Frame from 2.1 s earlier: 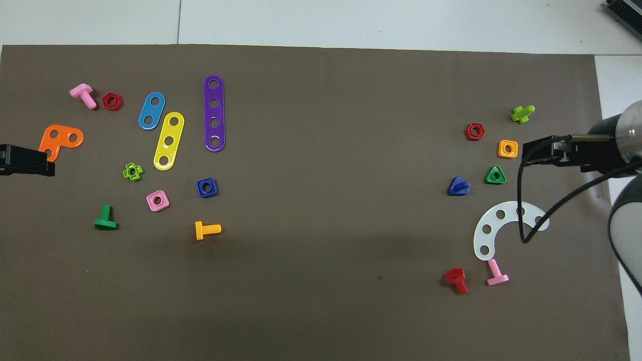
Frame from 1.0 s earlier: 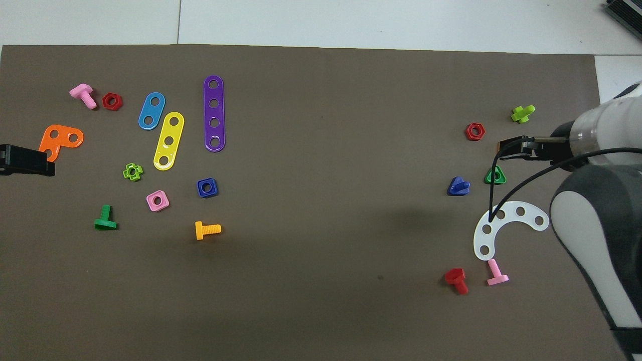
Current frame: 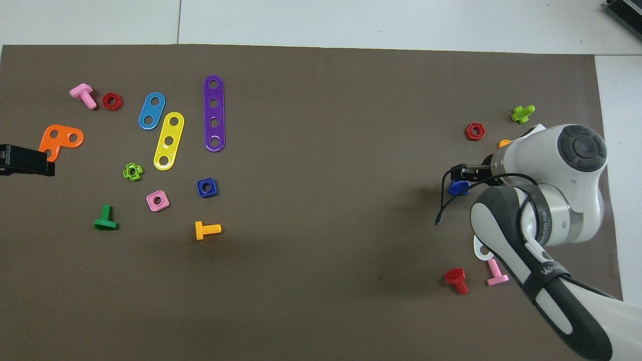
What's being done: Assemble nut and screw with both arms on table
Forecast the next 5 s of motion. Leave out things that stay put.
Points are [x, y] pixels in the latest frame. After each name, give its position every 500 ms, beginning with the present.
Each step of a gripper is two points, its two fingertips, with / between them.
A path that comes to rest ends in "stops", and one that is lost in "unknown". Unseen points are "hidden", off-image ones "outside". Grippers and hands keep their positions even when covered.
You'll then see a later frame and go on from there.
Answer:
blue triangular-head screw: [458, 187] [458, 187] [458, 187] [458, 187] [398, 184] [337, 184] hidden hidden [319, 195] stops
robot's right gripper: [488, 179]/[456, 177] [478, 183]/[451, 181] [473, 184]/[454, 183] [466, 184]/[459, 184] [407, 183]/[400, 181] [345, 181]/[338, 179] [319, 192]/[312, 190] [327, 193]/[315, 191] [351, 180]/[316, 169] [418, 159]/[378, 145] [514, 161]/[469, 146]

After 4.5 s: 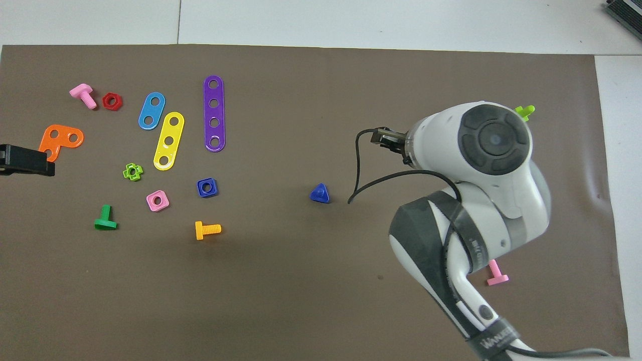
robot's left gripper: [47, 168]/outside [47, 168]/outside [47, 168]/outside [47, 168]/outside [47, 168]/outside [53, 169]/outside [89, 171]/[35, 172] [181, 155]/[142, 161] [199, 166]/[167, 171] [214, 180]/[188, 183] [216, 181]/[193, 185]
robot's right gripper: [426, 157]/[385, 143] [521, 161]/[475, 147] [583, 158]/[530, 150] [595, 153]/[540, 147] [587, 165]/[532, 163] [587, 167]/[532, 165] [593, 167]/[538, 164] stops

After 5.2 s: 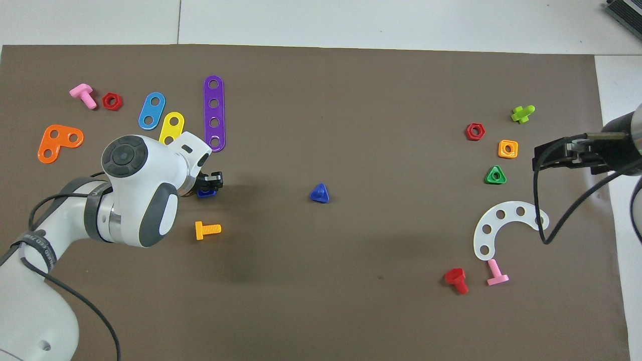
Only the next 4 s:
blue square nut: [207, 188] [209, 179] hidden hidden hidden hidden [317, 196] stops
robot's left gripper: [215, 184]/[196, 187] [217, 174]/[200, 177] [281, 170]/[264, 176] [325, 184]/[308, 189] [329, 189]/[312, 194] [328, 185]/[301, 193] [289, 149]/[253, 163] [156, 141]/[112, 152] [87, 163]/[35, 172]

